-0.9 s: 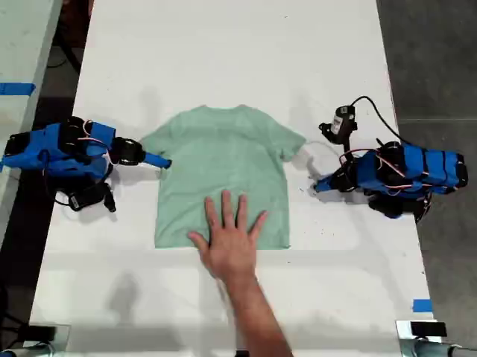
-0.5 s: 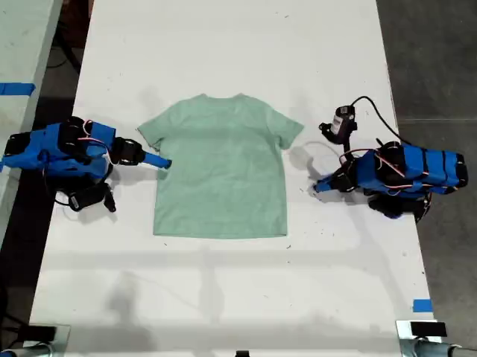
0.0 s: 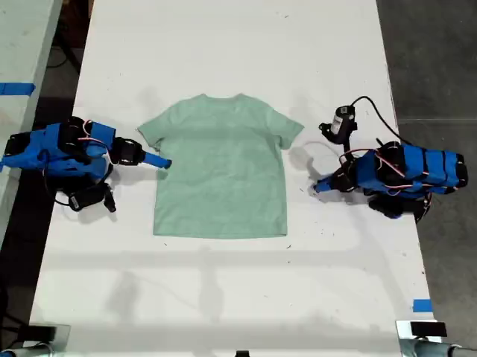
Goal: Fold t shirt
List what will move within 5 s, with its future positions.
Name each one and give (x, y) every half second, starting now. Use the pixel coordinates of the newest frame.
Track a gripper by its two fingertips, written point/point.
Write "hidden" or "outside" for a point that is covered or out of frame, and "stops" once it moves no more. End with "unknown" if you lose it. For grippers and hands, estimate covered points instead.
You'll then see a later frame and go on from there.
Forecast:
robot's left gripper: (167, 165)/(169, 166) (167, 165)/(169, 166) (167, 165)/(169, 165) (167, 160)/(169, 160) (168, 147)/(173, 144) (167, 145)/(172, 142) (166, 145)/(166, 145) stops

